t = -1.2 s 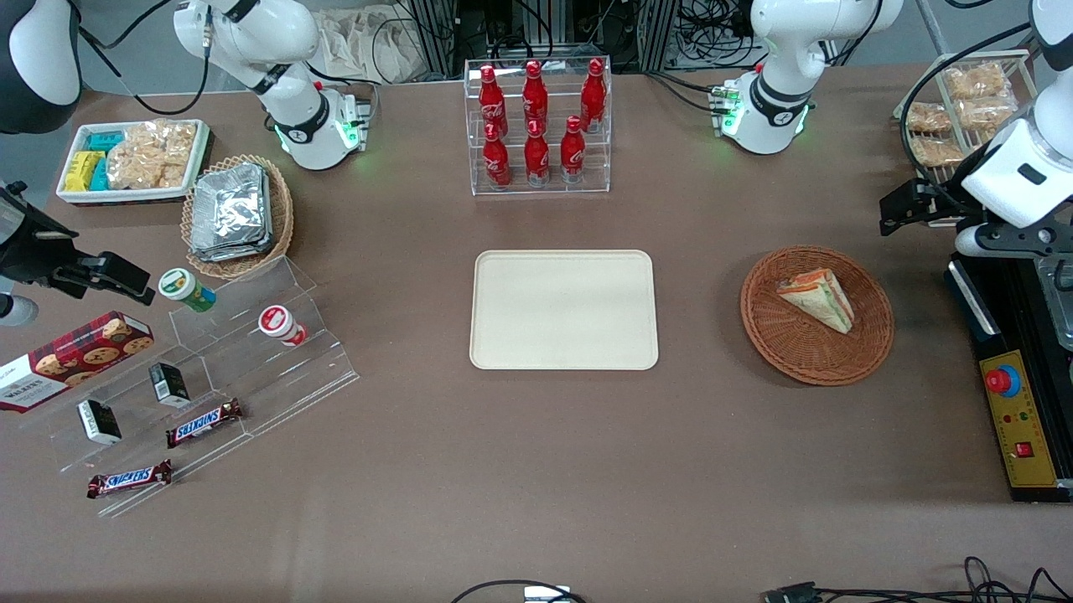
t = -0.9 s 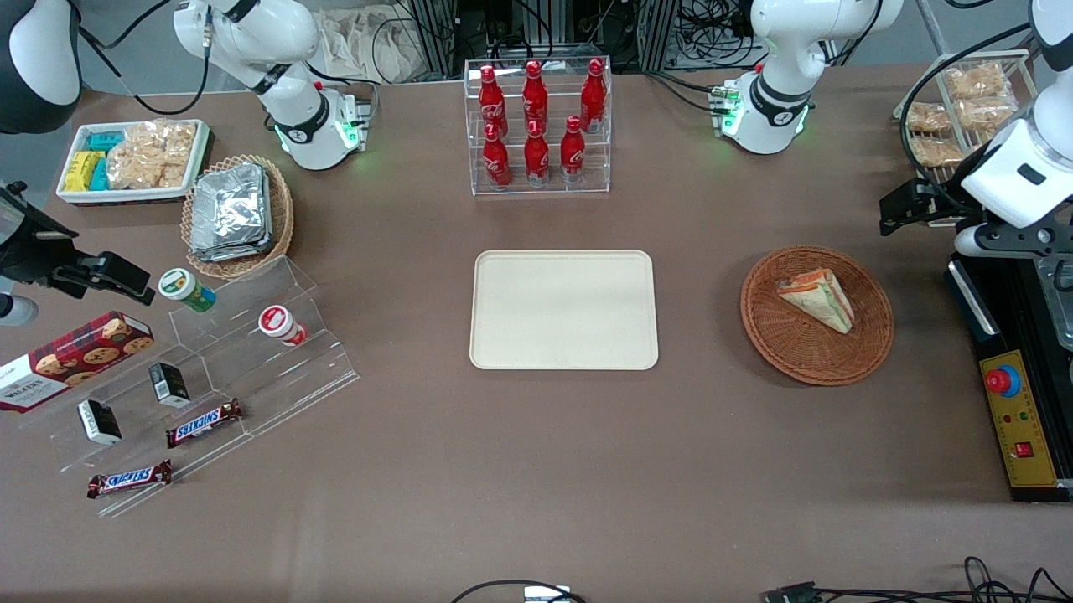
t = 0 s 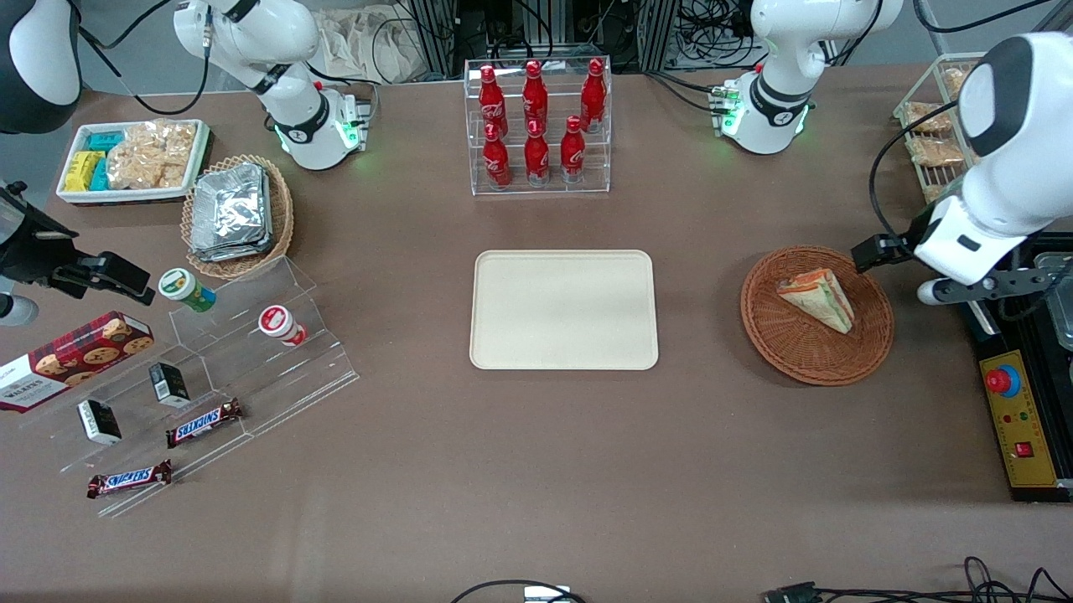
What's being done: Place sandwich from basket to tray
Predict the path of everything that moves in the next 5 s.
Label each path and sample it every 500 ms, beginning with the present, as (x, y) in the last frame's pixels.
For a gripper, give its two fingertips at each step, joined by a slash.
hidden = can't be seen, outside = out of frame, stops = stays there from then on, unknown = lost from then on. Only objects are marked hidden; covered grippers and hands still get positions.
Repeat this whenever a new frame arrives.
wrapped triangular sandwich: (818, 298) (818, 298) (818, 298) (818, 298) (818, 298) (818, 298) (817, 297) (796, 300) (773, 303) (711, 301) (662, 304)
gripper: (860, 267)/(920, 259) (848, 277)/(897, 261) (838, 286)/(877, 262) (824, 293)/(856, 266) (810, 298)/(839, 272) (810, 299)/(828, 280) (813, 294)/(822, 285) (811, 283)/(824, 276) (770, 281)/(786, 279) (700, 272)/(715, 274) (656, 274)/(670, 276)

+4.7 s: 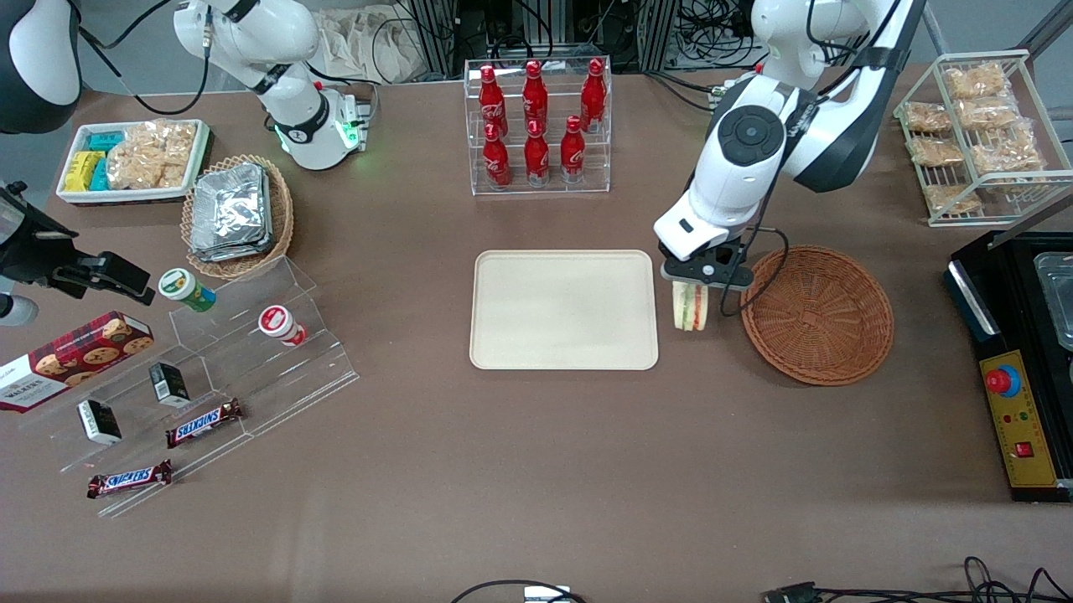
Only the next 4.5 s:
wrapped triangular sandwich: (689, 301) (647, 305) (635, 302) (622, 300) (612, 298) stops
gripper: (685, 271)/(699, 273) (643, 278)/(657, 281) (617, 287)/(629, 290) (608, 283)/(621, 286) (593, 277)/(630, 282) (606, 304)/(653, 303) (654, 342)/(706, 331) (715, 337)/(771, 326) (767, 319)/(827, 313) (851, 285)/(916, 282)

